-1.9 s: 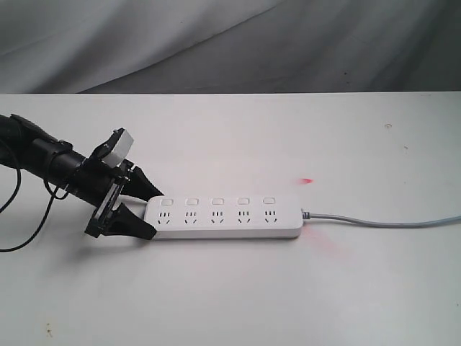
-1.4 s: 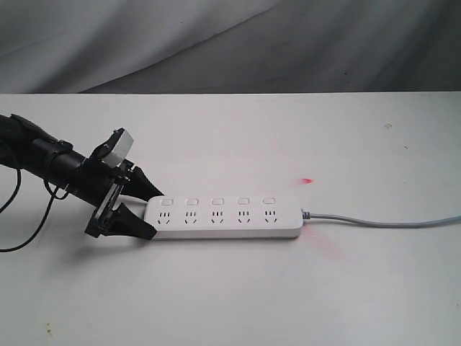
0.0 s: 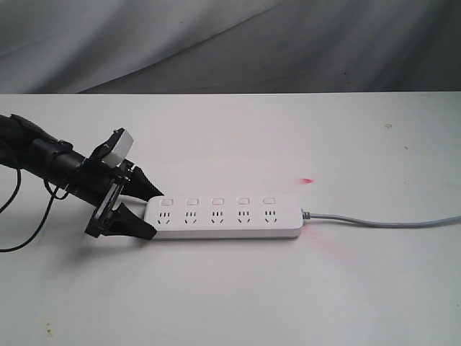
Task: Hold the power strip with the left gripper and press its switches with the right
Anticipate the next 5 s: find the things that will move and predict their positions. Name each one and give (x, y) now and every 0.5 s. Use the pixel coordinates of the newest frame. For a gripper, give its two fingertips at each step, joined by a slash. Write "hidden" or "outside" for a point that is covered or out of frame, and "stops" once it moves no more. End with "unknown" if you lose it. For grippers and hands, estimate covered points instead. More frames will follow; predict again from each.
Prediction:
robot's left gripper: (161, 206)/(151, 236) (161, 206)/(151, 236) (161, 206)/(151, 236) (161, 206)/(151, 236) (161, 206)/(151, 236) (161, 206)/(151, 236) (161, 206)/(151, 236) (161, 206)/(151, 236) (161, 206)/(151, 236) (161, 206)/(152, 236) (156, 194)/(144, 236)

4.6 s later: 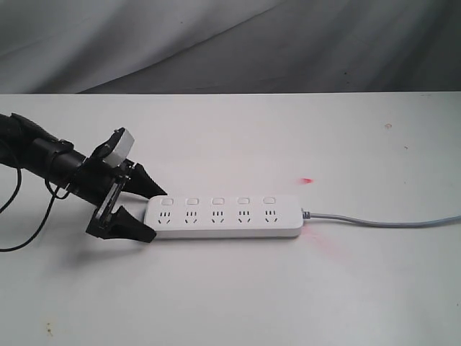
robot's left gripper: (161, 204)/(151, 238) (147, 185)/(136, 229) (105, 91)/(107, 103) outside outside outside outside outside outside outside outside

